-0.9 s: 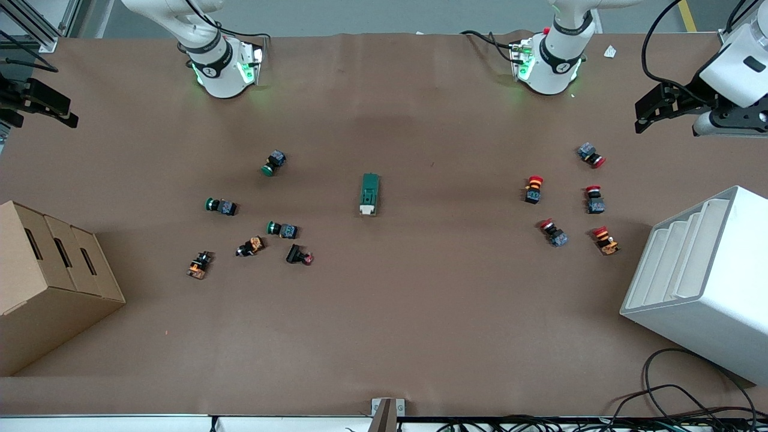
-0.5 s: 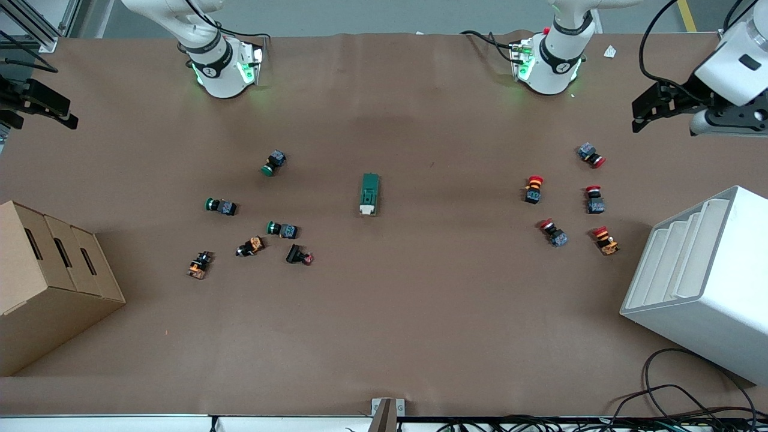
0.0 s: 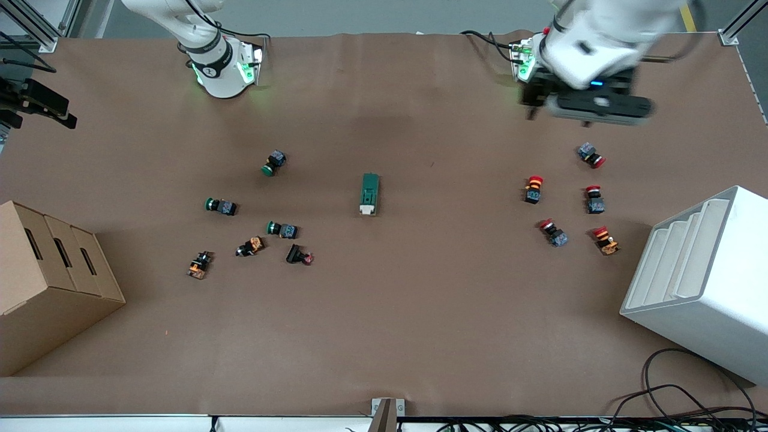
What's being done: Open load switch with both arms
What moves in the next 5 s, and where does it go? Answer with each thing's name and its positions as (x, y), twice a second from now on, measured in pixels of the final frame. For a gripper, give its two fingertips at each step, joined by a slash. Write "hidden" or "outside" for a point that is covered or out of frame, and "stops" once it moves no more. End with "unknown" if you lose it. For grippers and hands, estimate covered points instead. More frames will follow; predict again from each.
robot's left gripper: (534, 116)/(586, 123) (414, 116)/(459, 111) (358, 131)/(393, 118) (346, 140)/(377, 130) (351, 153)/(380, 147) (356, 164)/(385, 161) (361, 172)/(389, 171) stops
robot's right gripper: (23, 124)/(74, 124) (43, 142)/(91, 142) (75, 190)/(118, 191) (197, 189)/(231, 207) (303, 192)/(323, 222) (350, 204)/(360, 234) (352, 196)/(362, 226) (353, 176)/(365, 205) (350, 158)/(363, 187) (352, 152)/(366, 179) (354, 152)/(368, 180)

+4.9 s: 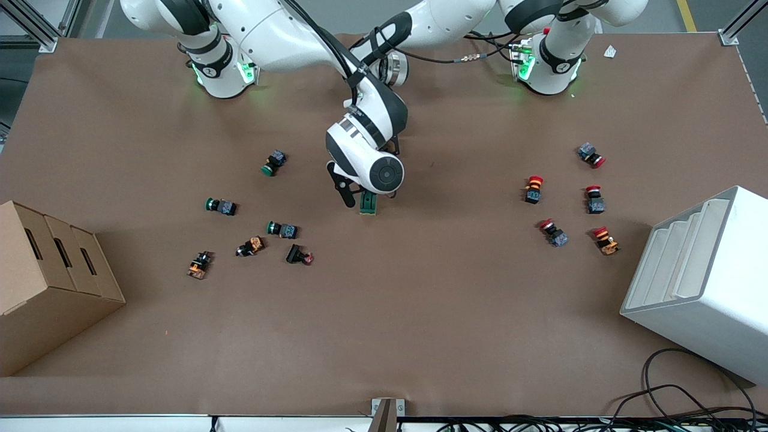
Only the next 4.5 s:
robot's left gripper: (361, 171)/(389, 170) (361, 171)/(390, 170) (362, 171)/(390, 171) (365, 174)/(394, 171) (352, 177)/(382, 169) (352, 187)/(385, 175) (385, 176)/(425, 163) (466, 167)/(512, 151) (552, 169)/(604, 159) (620, 158)/(675, 156)
robot's right gripper: (354, 152)/(368, 180) (355, 152)/(369, 180) (341, 168)/(361, 193) (219, 225)/(253, 240) (104, 225)/(146, 227) (72, 221)/(116, 222) (70, 207)/(114, 208) (55, 178)/(100, 179) (41, 139)/(89, 140) (35, 126)/(84, 127)

